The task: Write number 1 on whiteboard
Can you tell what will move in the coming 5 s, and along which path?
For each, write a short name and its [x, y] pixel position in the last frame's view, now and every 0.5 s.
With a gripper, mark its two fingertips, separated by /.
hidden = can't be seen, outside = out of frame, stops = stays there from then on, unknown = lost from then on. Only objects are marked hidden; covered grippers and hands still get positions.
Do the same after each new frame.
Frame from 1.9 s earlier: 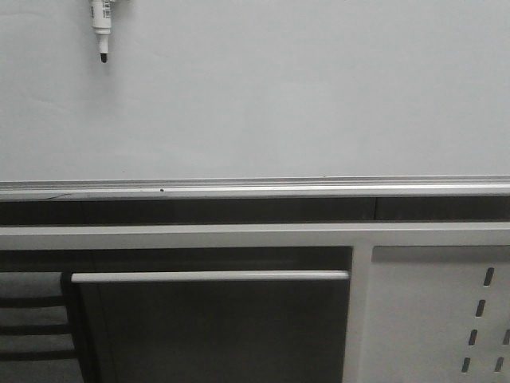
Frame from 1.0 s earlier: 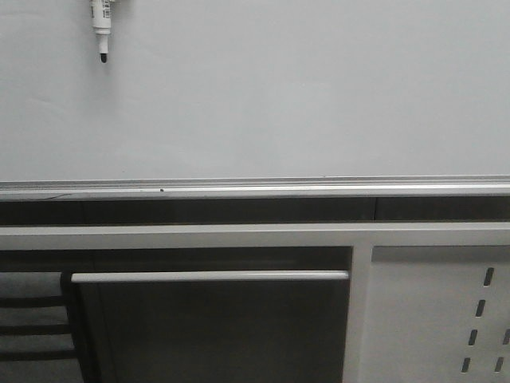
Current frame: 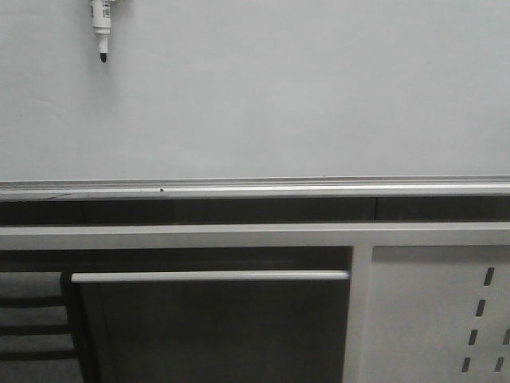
white marker with red magnet: [101, 21] [101, 21] [101, 21] [101, 21] [106, 21] [132, 24] [158, 27] [220, 43] [262, 61] [303, 79] [301, 68]
left gripper: outside outside outside outside outside outside [177, 0]/[169, 0] [231, 28]/[221, 16] [270, 71]/[260, 52] [309, 114]/[298, 89] outside

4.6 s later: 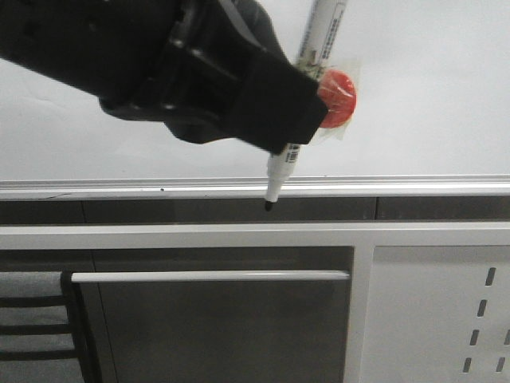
white marker with red magnet: [311, 83] [299, 65] [286, 46] hidden [255, 1] [280, 10] [293, 61] [300, 34] [290, 44] [283, 50] [236, 45]
left gripper: [316, 123]/[306, 96] outside outside outside outside outside outside [255, 2]/[191, 5] [302, 23]/[244, 14] [308, 40]/[284, 26] [259, 33]/[243, 20]

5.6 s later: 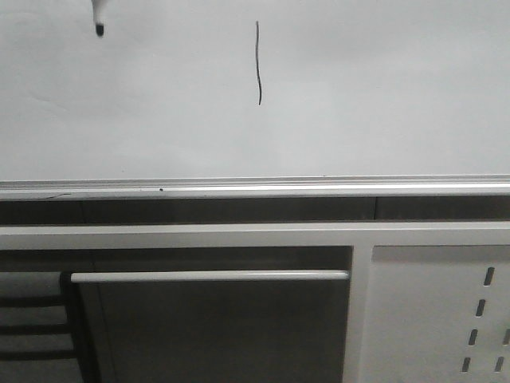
white marker with red magnet: [99, 12] [110, 16] [118, 19] [116, 20] [115, 21] [113, 20] [110, 21] [109, 22] [113, 22] [116, 22] [118, 22]
left gripper: outside outside outside [104, 2]/[110, 0] [103, 2]/[109, 0] [102, 2]/[108, 0] [120, 2]/[113, 4] [148, 0]/[121, 10] outside outside outside

